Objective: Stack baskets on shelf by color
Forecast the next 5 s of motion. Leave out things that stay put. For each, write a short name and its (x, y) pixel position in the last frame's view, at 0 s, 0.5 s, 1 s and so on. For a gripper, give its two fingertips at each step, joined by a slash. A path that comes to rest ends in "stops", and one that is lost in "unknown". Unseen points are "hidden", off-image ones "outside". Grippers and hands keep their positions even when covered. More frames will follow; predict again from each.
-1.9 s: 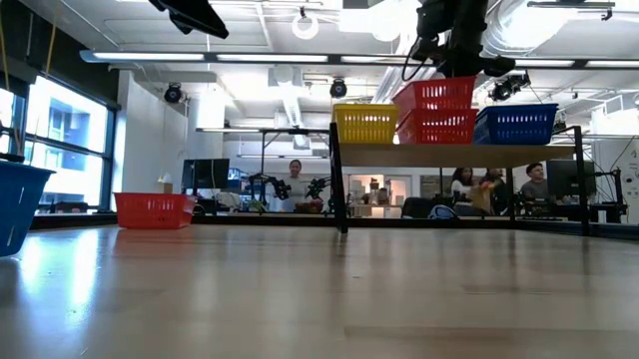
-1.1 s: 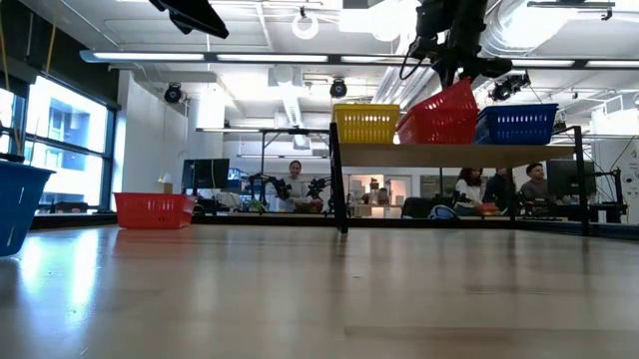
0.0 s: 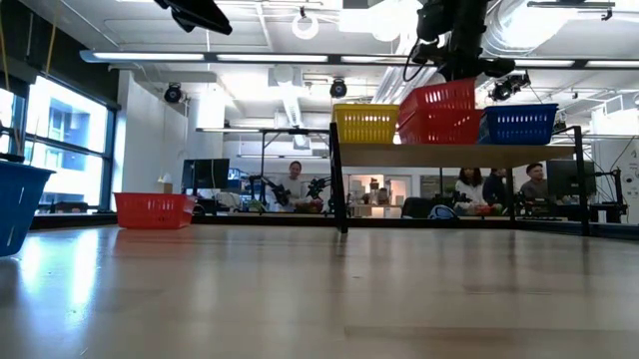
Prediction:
red plastic basket: (438, 104) (438, 105) (438, 111) (439, 123) stops
robot's left gripper: (230, 22)/(227, 16) (230, 22)/(227, 16) (230, 24)/(228, 18) (230, 26)/(228, 21) (218, 53)/(220, 49) (174, 92)/(180, 90) (151, 107)/(160, 107) (151, 136)/(161, 136) (146, 153)/(155, 157) (130, 166)/(139, 171) (146, 170)/(155, 174)
robot's right gripper: (452, 105)/(453, 106) (452, 106)/(453, 106) (448, 104)/(456, 106) (451, 103)/(458, 104) (444, 80)/(449, 83) (430, 65)/(434, 69) (397, 47)/(400, 52) (387, 40)/(390, 45) stops

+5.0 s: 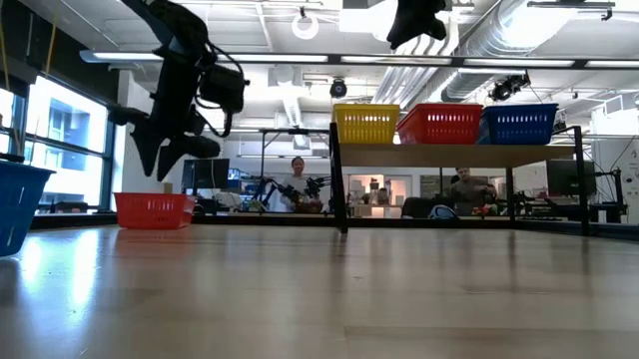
red plastic basket: (155, 210) (155, 210) (155, 210) (155, 210) (155, 210) (154, 210) (147, 205) (170, 162) (188, 126) (200, 98) (212, 71)
robot's left gripper: (146, 170)/(155, 174) (182, 173)/(192, 175) (157, 167)/(158, 171) (156, 170)/(157, 173) (152, 172)/(152, 175) (145, 192)/(144, 197) (145, 193)/(145, 193) (158, 155)/(158, 155) (193, 91)/(193, 91) (191, 64)/(191, 64) (174, 54)/(174, 54)
robot's right gripper: (388, 41)/(390, 46) (388, 42)/(391, 46) (388, 42)/(391, 46) (386, 39)/(389, 43) (386, 38)/(389, 43) (386, 38)/(389, 43) (386, 38)/(389, 43) (386, 37)/(389, 43) (370, 12)/(374, 19) outside/(367, 4) outside/(353, 9)

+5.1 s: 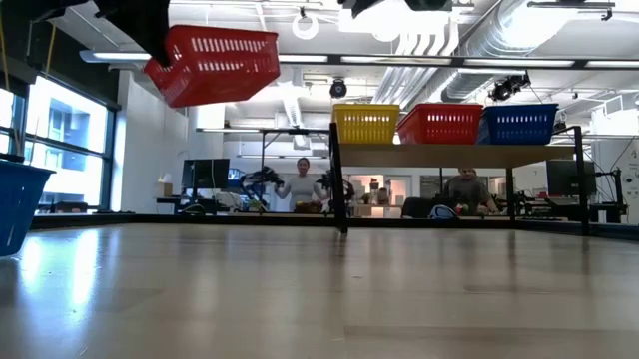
red plastic basket: (215, 66) (180, 83) (189, 91) (215, 96) (233, 96) (239, 91) (241, 82) (243, 79) (255, 80) (272, 62) (296, 41)
robot's left gripper: (168, 54)/(168, 55) (130, 65)/(130, 65) (152, 78)/(152, 78) (186, 85)/(186, 86) (195, 91)/(195, 91) (199, 83)/(199, 83) (200, 80)/(200, 80) (206, 81)/(196, 88) (203, 69)/(185, 86) (170, 65)/(150, 81) (170, 62)/(154, 76)
robot's right gripper: (342, 3)/(351, 13) outside/(340, 5) (319, 4)/(329, 14) (297, 16)/(311, 31) (277, 48)/(291, 61) (254, 63)/(268, 77) (263, 79)/(266, 82) (267, 82)/(267, 83) (283, 96)/(283, 96) (289, 87)/(289, 87) (328, 42)/(328, 42)

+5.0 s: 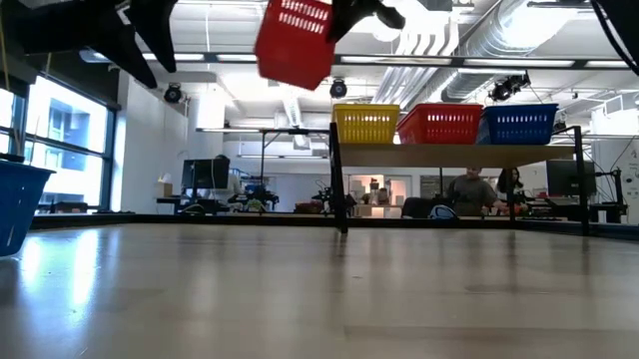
red plastic basket: (296, 41) (351, 36) (388, 40) (400, 45) (406, 43) (437, 50) (438, 56) (442, 67) (445, 87) (446, 108) (447, 118)
robot's left gripper: (170, 62)/(154, 76) (175, 88)/(168, 98) (210, 114)/(208, 115) (206, 127)/(206, 126) (201, 133)/(201, 133) (198, 135)/(198, 135) (199, 135)/(199, 135) stops
robot's right gripper: (328, 42)/(328, 42) (376, 36)/(376, 36) (406, 41)/(406, 41) (427, 55)/(427, 55) (426, 55)/(426, 55) (457, 47)/(457, 47) (457, 60)/(457, 60) (457, 66)/(457, 66) (470, 80)/(470, 80) (470, 80)/(472, 82) (470, 80)/(477, 86)

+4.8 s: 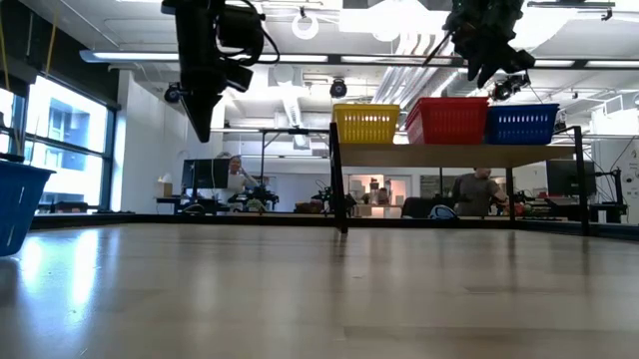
robot's left gripper: (201, 135)/(202, 135) (202, 135)/(203, 135) (202, 135)/(204, 135) (202, 135)/(203, 135) (202, 135)/(203, 135) (198, 133)/(198, 129) (172, 120)/(169, 113) (158, 87)/(151, 76) (144, 67)/(131, 52) (110, 55)/(89, 35) (70, 64)/(45, 44)
robot's right gripper: (470, 81)/(477, 86) (470, 61)/(477, 68) (483, 75)/(491, 81) (469, 117)/(477, 121) (473, 113)/(482, 116) (476, 93)/(483, 98) (484, 78)/(490, 84) (513, 52)/(525, 59) (595, 6)/(612, 14) outside outside

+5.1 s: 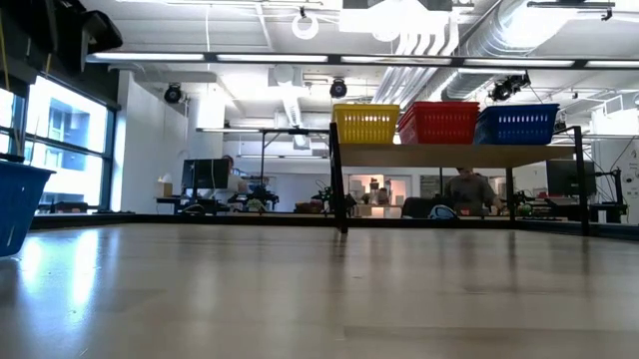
yellow plastic basket: hidden hidden hidden hidden hidden hidden hidden hidden hidden (361, 39) (354, 56)
robot's left gripper: (71, 60)/(45, 39) (64, 51)/(35, 27) (64, 51)/(35, 26) (64, 51)/(35, 26) (70, 53)/(46, 30) (78, 52)/(58, 29) (82, 48)/(61, 25) (82, 48)/(60, 25) (83, 48)/(58, 26) (81, 49)/(55, 26) (109, 59)/(94, 42)
robot's right gripper: outside outside outside outside outside outside outside outside (499, 47)/(499, 47) (368, 14)/(368, 14) (357, 49)/(357, 49)

